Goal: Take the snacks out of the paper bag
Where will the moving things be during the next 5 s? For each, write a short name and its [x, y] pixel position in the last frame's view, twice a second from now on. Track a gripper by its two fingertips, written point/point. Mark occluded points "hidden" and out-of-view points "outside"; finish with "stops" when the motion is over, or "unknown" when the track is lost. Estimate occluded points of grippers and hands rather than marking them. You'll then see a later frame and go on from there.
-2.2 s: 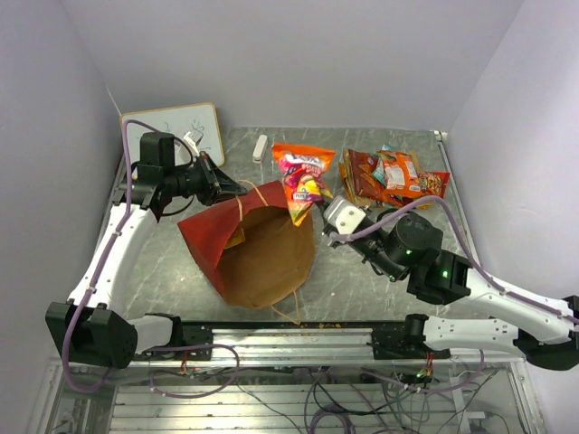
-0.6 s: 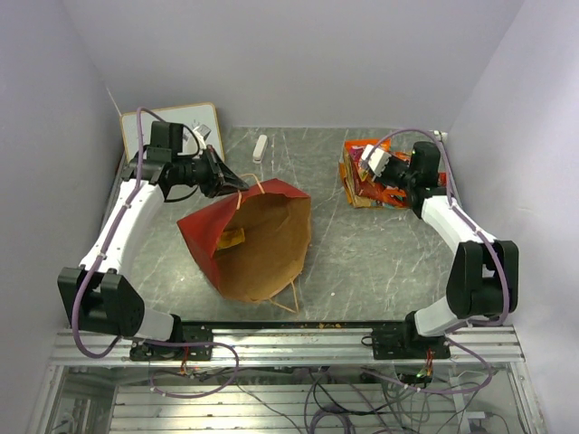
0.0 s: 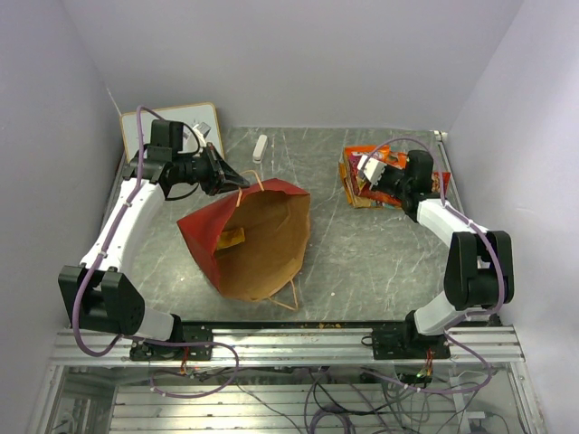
red paper bag: [247, 239] [248, 240] [248, 242] [248, 243] [248, 243] [248, 243] [248, 243] [248, 246] [248, 246] [238, 262] [238, 252]
robot's left gripper: [249, 184]/[249, 184] [248, 183]/[248, 183] [247, 185]/[247, 185] [246, 191]/[246, 191] [244, 197]/[244, 197] [240, 210]/[240, 210] [238, 212]/[238, 212] [237, 218]/[237, 218] [236, 220]/[236, 220] [238, 211]/[238, 211] [246, 191]/[246, 191]
robot's right gripper: [375, 174]/[376, 171] [375, 182]/[384, 165] [355, 201]/[366, 185] [319, 257]/[328, 239] [260, 283]/[261, 258] [245, 265]/[244, 243] [228, 256]/[226, 235] [220, 244]/[219, 232] [221, 238]/[221, 237] [231, 257]/[231, 255] [256, 263]/[256, 261]

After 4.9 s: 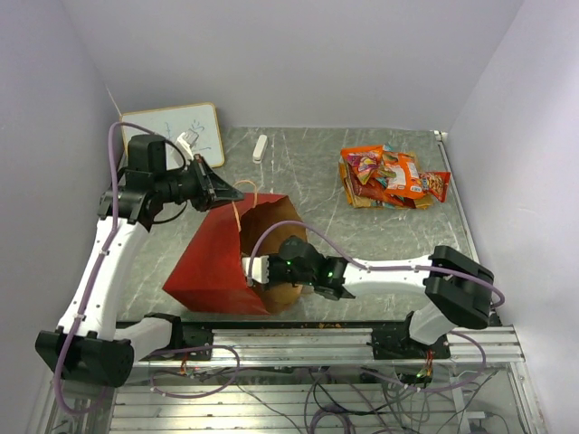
red paper bag: [236, 258] [249, 227] [279, 221] [282, 208] [275, 212] [262, 215] [258, 216] stops
yellow candy packet: hidden [270, 236] [310, 177] [356, 122] [377, 131] [396, 153] [396, 162] [395, 165] stops
robot's left gripper: [244, 195]/[244, 195] [264, 163]/[264, 163] [306, 150]/[306, 150] [235, 192]/[235, 192] [212, 209]/[212, 209] [195, 217]/[196, 216] [185, 217]/[201, 207] [176, 208]/[204, 192] [166, 197]/[196, 182] [160, 189]/[192, 176] [167, 189]/[198, 176]
robot's right gripper: [255, 264]/[255, 263] [279, 238]/[280, 237] [324, 163]/[326, 163] [357, 129]/[359, 129] [383, 131]/[384, 131] [399, 152]/[400, 152] [406, 163]/[407, 163] [398, 166]/[400, 166] [393, 168]/[396, 169] [388, 167]/[407, 169] [377, 155]/[408, 160]

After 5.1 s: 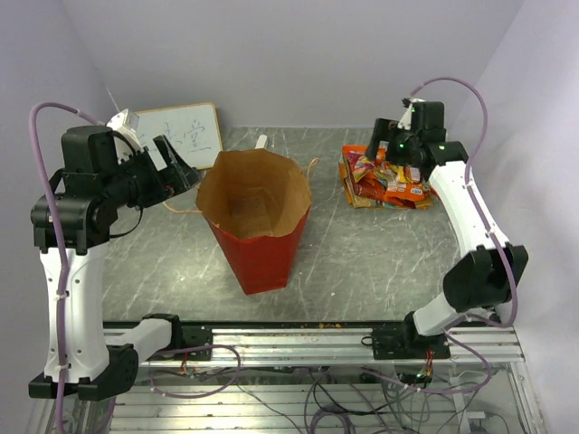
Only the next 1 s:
robot's left gripper: [171, 188]/[200, 175] [171, 163]/[199, 151] [107, 166]/[145, 165]
robot's right gripper: [366, 154]/[397, 159] [384, 157]/[418, 157] [435, 145]/[473, 144]

